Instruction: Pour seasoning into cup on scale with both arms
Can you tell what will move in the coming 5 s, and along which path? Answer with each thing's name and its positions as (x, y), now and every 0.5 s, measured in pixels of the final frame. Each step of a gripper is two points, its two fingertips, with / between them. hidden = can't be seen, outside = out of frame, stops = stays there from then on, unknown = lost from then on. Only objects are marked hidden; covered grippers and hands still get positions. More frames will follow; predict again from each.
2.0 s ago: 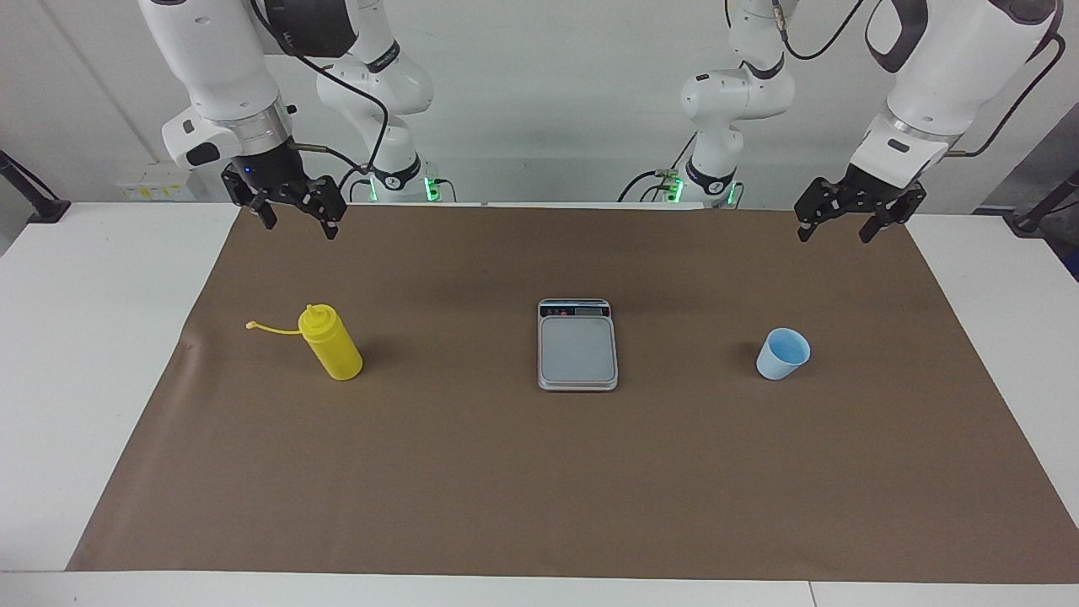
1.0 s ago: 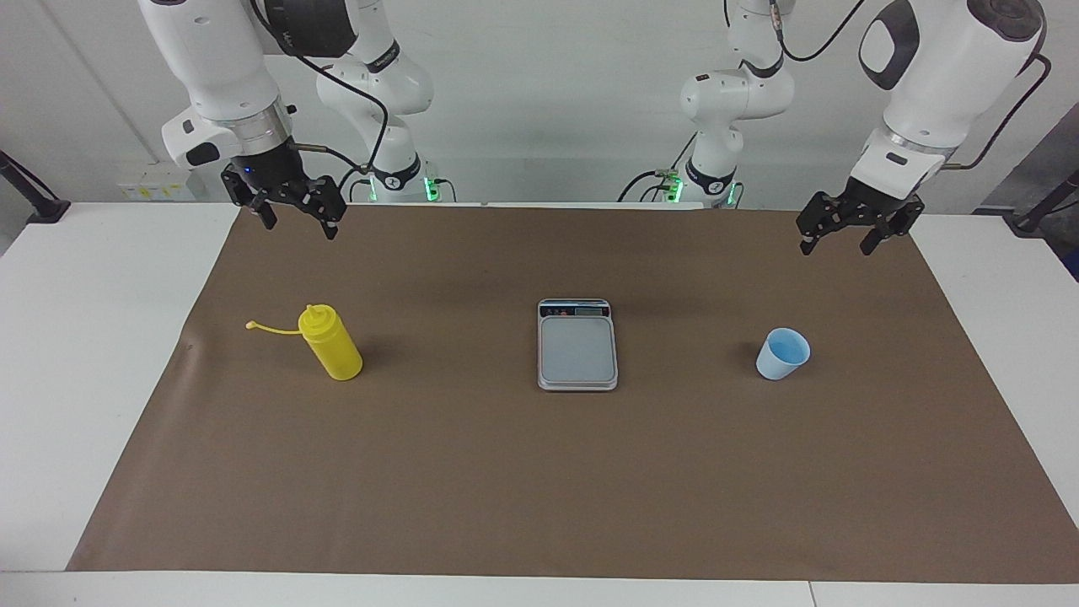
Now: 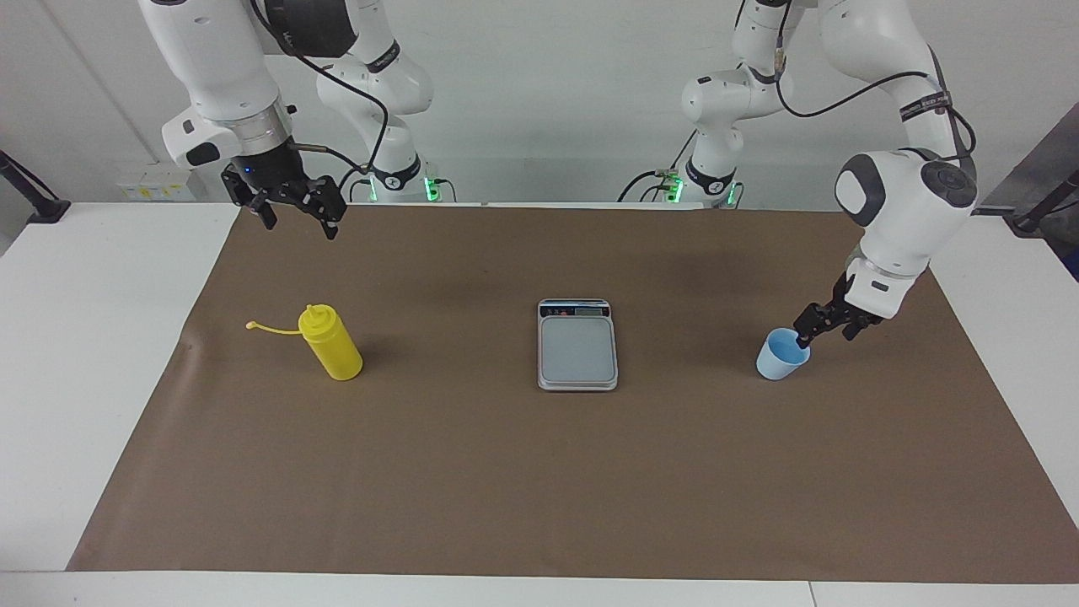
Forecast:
light blue cup: (782, 354) (782, 354) (784, 356) (790, 357) (749, 341) (631, 316) (588, 322) (579, 330) stops
robot's left gripper: (806, 344)/(849, 336) (791, 350)/(830, 340) (788, 359)/(807, 354) (807, 357)/(808, 357) (767, 345)/(769, 345) (639, 317)/(641, 316) (606, 329)/(607, 329) (596, 334)/(598, 334) (591, 336)/(592, 336) (585, 337)/(597, 336) (614, 338)/(661, 332)

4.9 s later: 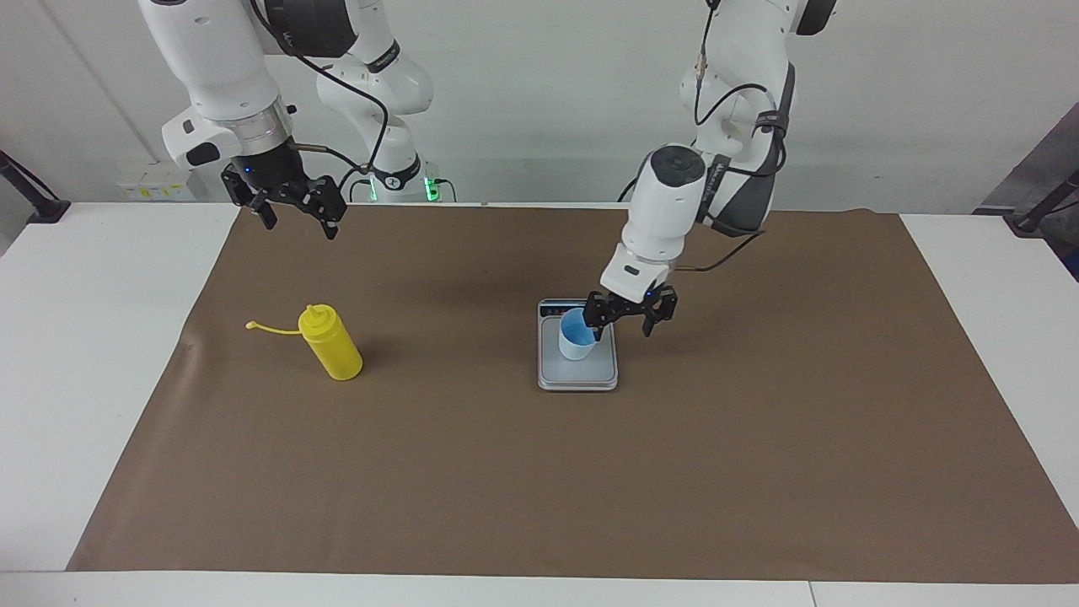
robot's left gripper: (599, 339)/(643, 334) (689, 322)/(741, 318) (758, 274)/(817, 279) (791, 241)/(852, 245) (805, 237)/(864, 242) stops
robot's right gripper: (274, 224)/(330, 234) (274, 224)/(330, 234) (274, 224)/(330, 234) (274, 224)/(330, 234) (274, 224)/(330, 234) (274, 224)/(330, 234) (274, 225)/(330, 234) (266, 229)/(318, 241) (256, 247)/(277, 275) (232, 280)/(240, 317) (239, 308)/(240, 348)

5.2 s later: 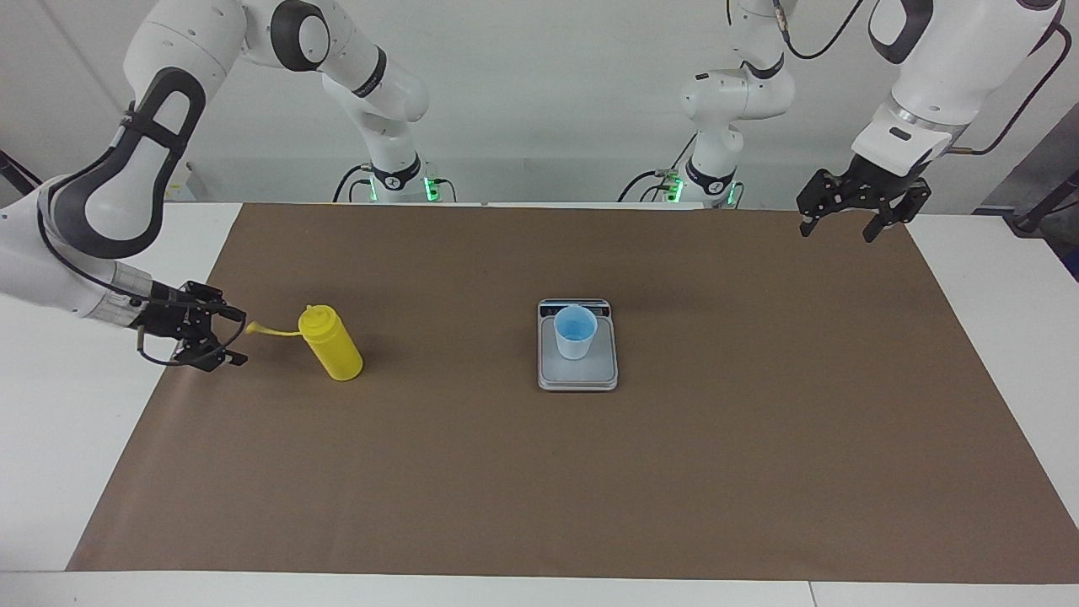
yellow squeeze bottle: (330, 342) (330, 342) (330, 342) (331, 342) (332, 344) (354, 341) (410, 342) (451, 352) (471, 361) (496, 364) (508, 369)
robot's right gripper: (242, 319)/(243, 359) (261, 327)/(259, 369) (299, 331)/(295, 374) (323, 326)/(320, 369) (334, 328)/(331, 360) (342, 328)/(338, 357) (416, 327)/(410, 354) (465, 344)/(460, 370) (478, 349)/(484, 370) (493, 353)/(509, 371) (500, 360)/(521, 377)

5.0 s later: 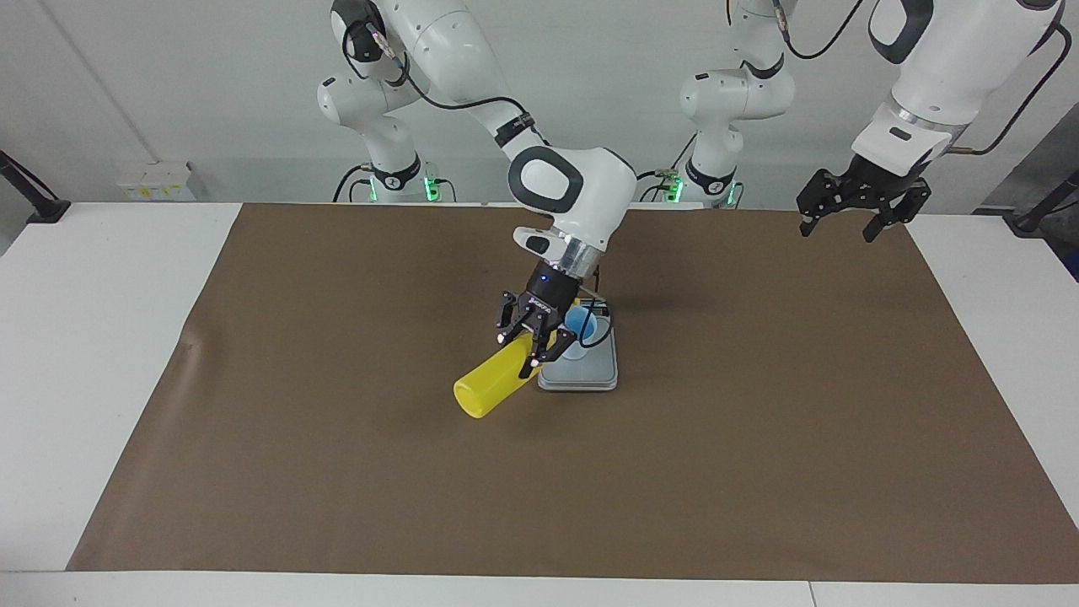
yellow squeeze bottle: (507, 369) (516, 357) (517, 356) (518, 357) (518, 360) (507, 362) (484, 351) (459, 339) (417, 339) (364, 339) (351, 344)
robot's right gripper: (500, 360)/(521, 377) (509, 349)/(530, 366) (512, 345)/(533, 362) (516, 351)/(537, 367) (514, 353)/(534, 369) (506, 353)/(522, 370) (489, 335)/(493, 356) (462, 327)/(457, 350) (423, 326)/(415, 352) (371, 326)/(362, 352) (356, 333)/(349, 357)

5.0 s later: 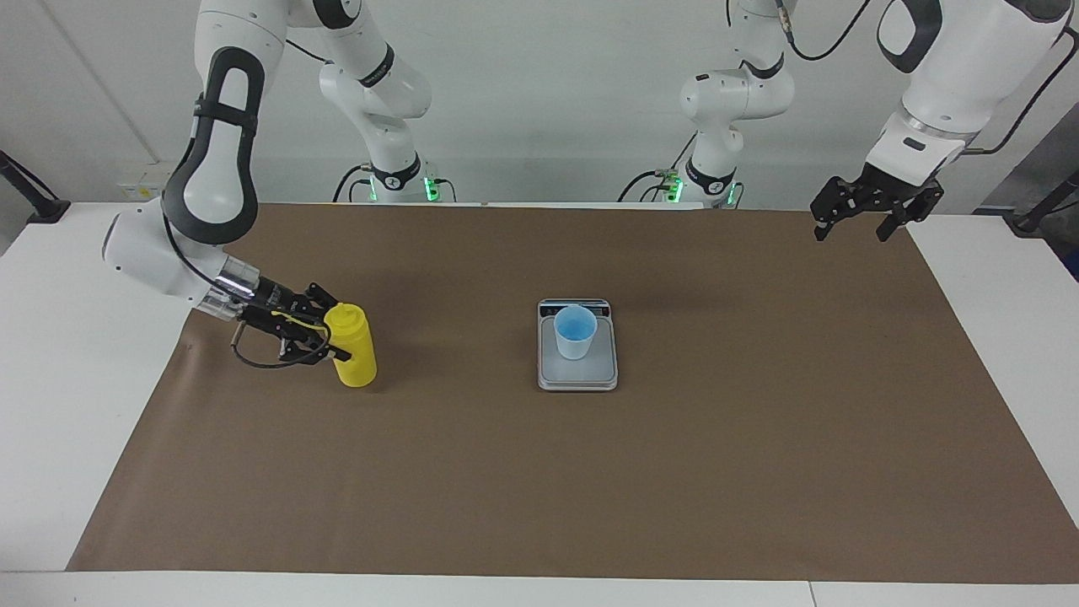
robot's right gripper: (357, 333)/(350, 356) (355, 338)/(349, 360) (344, 322)/(331, 363) (303, 311)/(309, 344) (276, 301)/(306, 327) (270, 288)/(320, 300) (251, 239)/(306, 251) (267, 228)/(326, 240) (275, 233)/(334, 242) (284, 233)/(344, 239) (297, 233)/(356, 237)

